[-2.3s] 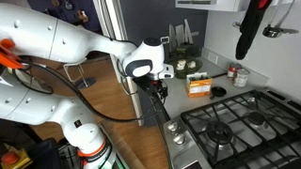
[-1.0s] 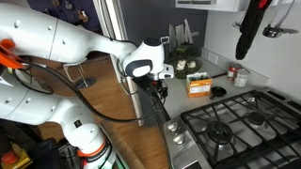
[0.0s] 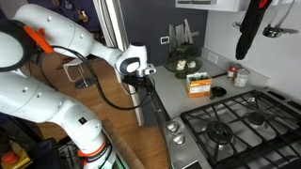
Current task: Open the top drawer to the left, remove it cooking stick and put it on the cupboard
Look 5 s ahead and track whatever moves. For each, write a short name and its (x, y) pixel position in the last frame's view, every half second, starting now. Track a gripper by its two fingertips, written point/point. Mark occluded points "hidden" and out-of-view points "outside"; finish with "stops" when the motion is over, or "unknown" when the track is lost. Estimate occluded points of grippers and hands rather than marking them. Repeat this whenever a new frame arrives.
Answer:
gripper: (148, 96)/(137, 92) (148, 95)/(137, 92) (145, 92)/(133, 91) (144, 90)/(133, 90) (144, 89)/(133, 90) (144, 91)/(133, 92) (147, 93)/(137, 96) (148, 94)/(138, 98) (150, 96)/(140, 101) (151, 97)/(141, 102) (154, 102)/(145, 107)

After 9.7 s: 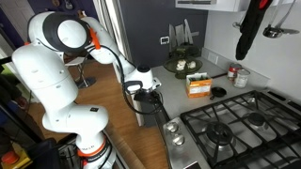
gripper: (155, 103)/(144, 101) (156, 107)/(147, 102) (156, 109)/(148, 103) (155, 111)/(146, 105) (155, 112)/(146, 107) (154, 114)/(144, 110) (151, 110)/(141, 105) (150, 106)/(141, 100) (154, 103)/(144, 98) (157, 102)/(146, 100) (158, 102)/(147, 102)

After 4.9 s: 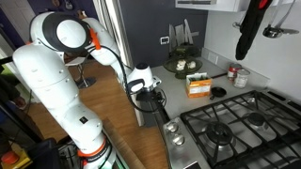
grey utensil drawer: (156, 109) (156, 109) (154, 109) (150, 110) (146, 111) (143, 111) stops
gripper: (158, 102)/(147, 102) (158, 102)/(147, 102) (155, 108)/(143, 108) (148, 117)/(135, 115) (142, 118)/(130, 115) (142, 116)/(130, 112) (139, 113)/(127, 108) (130, 105)/(120, 100) (131, 106)/(121, 100) (130, 99)/(121, 94) (134, 93)/(125, 90)

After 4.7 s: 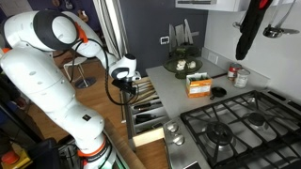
gripper: (131, 97)/(121, 92) (135, 94)/(126, 90) (135, 93)/(126, 90) (137, 92)/(128, 88) (144, 95)/(137, 90) (146, 93)/(140, 89) (147, 94)/(141, 90) (147, 96)/(142, 92) (146, 97)/(144, 96) stops

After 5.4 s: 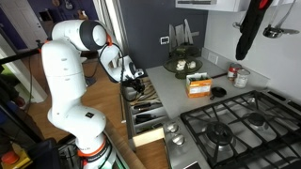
wooden spatula: (143, 93) (144, 89) (142, 84) (142, 82) (147, 80) (151, 79) (155, 80) (158, 79) (161, 79) stops
gripper: (143, 95)/(141, 94) (142, 91)/(140, 91) (140, 86)/(138, 86) (140, 84)/(138, 85) (150, 78)/(147, 79) (155, 76)/(153, 77) (158, 77)/(156, 78) (159, 76)/(157, 78) (162, 74)/(158, 78) (161, 70)/(153, 77) (153, 69)/(145, 74)

